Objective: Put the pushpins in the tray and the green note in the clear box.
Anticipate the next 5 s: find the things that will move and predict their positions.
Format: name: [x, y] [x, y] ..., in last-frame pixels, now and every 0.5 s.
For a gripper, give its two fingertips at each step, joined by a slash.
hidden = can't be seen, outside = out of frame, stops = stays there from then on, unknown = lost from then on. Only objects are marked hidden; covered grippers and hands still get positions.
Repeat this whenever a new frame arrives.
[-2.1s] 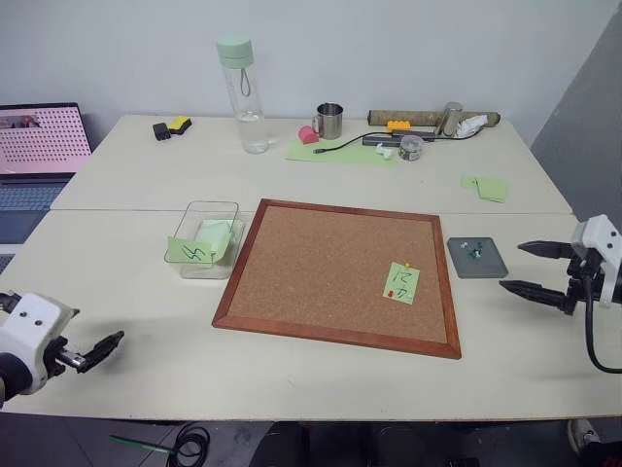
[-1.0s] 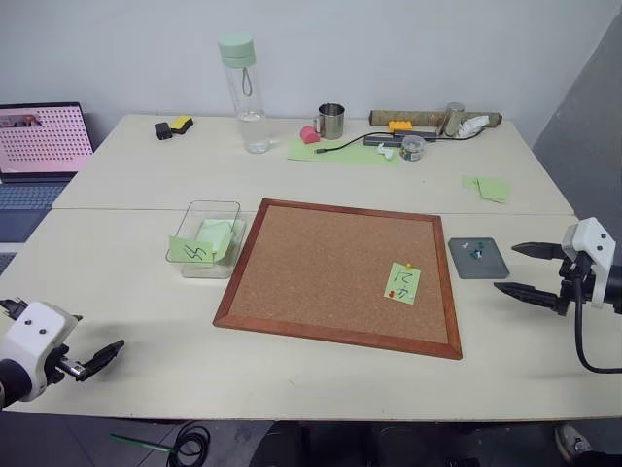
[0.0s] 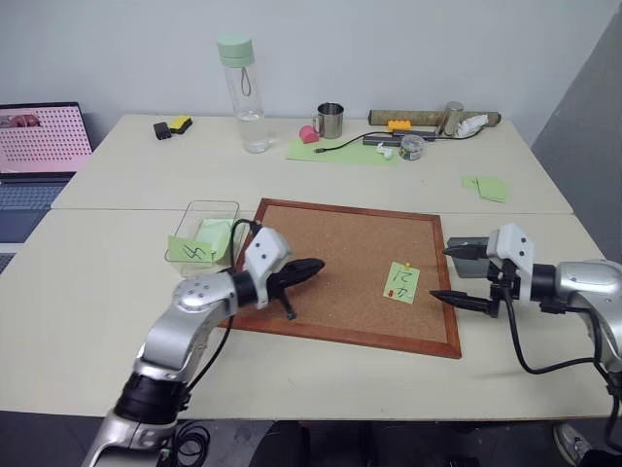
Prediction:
yellow pushpin: [407, 266] [407, 266] [407, 266] [408, 260] [424, 238] [486, 246] [481, 250] [476, 254] [473, 257] hidden hidden
white pushpin: [409, 297] [409, 297] [409, 297] [409, 297] [410, 297] [411, 299] [411, 299] [411, 299] [415, 296] [435, 280] [456, 265]
left gripper: [323, 261]/[325, 265] [341, 262]/[343, 264] [338, 265]/[340, 268] [337, 265]/[339, 268] [339, 265]/[341, 268] [339, 266]/[341, 269] [340, 267]/[341, 270] [340, 268]/[342, 271] stops
right gripper: [442, 252]/[429, 292] [417, 245]/[402, 277] [410, 252]/[400, 271] [407, 256]/[405, 262] [424, 235]/[421, 241] [486, 243]/[484, 248] [457, 259]/[453, 269] [428, 275]/[421, 291] [417, 285]/[410, 299] [437, 273]/[431, 283] [457, 261]/[453, 267]

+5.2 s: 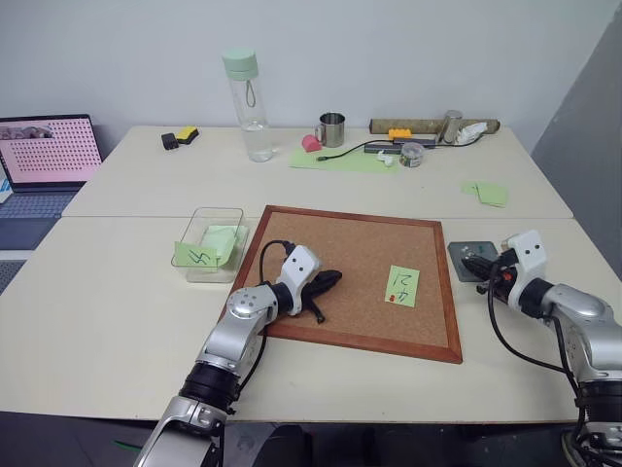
white pushpin: [464, 259] hidden hidden [489, 270] [489, 270] [490, 269] hidden hidden hidden hidden hidden
red pushpin: [393, 299] [393, 299] [393, 299] [394, 300] [392, 297] [393, 283] [387, 271] [377, 267] [376, 262] [375, 257] [425, 236]
green note with handwriting: [402, 286] [402, 286] [403, 286] [403, 287] [403, 285] [404, 268] [396, 251] [383, 243] [375, 245] [367, 246] [360, 247]
left gripper: [340, 272]/[342, 275] [341, 272]/[343, 275] [342, 272]/[344, 275] [343, 273]/[345, 276] [342, 273]/[343, 276] [339, 266]/[342, 269] [357, 252]/[357, 257] [385, 238]/[380, 244] [379, 237]/[376, 242] [374, 235]/[371, 240] [367, 234]/[365, 238]
right gripper: [465, 257]/[462, 261] [459, 256]/[446, 272] [428, 265]/[411, 290] [393, 287]/[384, 305] [392, 293]/[388, 300] [392, 280]/[390, 286] [385, 269]/[383, 274] [376, 264]/[374, 270] [375, 258]/[373, 265] [374, 253]/[372, 260] [425, 233]/[421, 239]

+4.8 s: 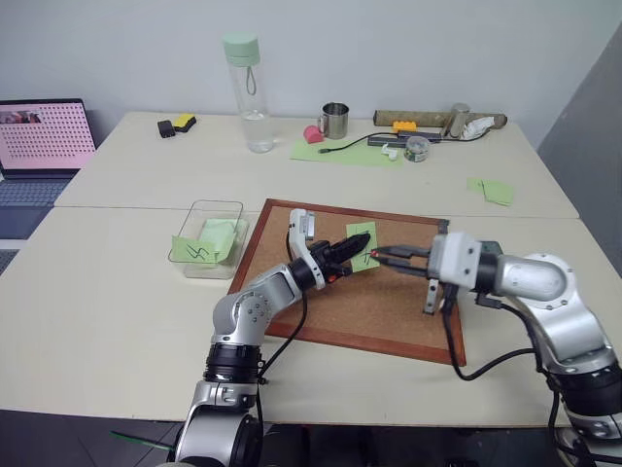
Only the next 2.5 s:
red pushpin: [374, 254] [464, 249] [487, 258] hidden hidden hidden
green note with handwriting: [363, 247] [362, 250] [360, 254] [324, 252] [267, 248] [211, 243]
left gripper: [370, 234]/[368, 238] [371, 237]/[370, 241] [370, 242]/[369, 245] [325, 234]/[332, 237] [254, 217]/[274, 222] [183, 201]/[216, 207]
right gripper: [373, 250]/[371, 257] [465, 246]/[462, 252] [496, 252]/[479, 265] [477, 243]/[454, 267] [440, 231]/[425, 263] [403, 220]/[395, 260]

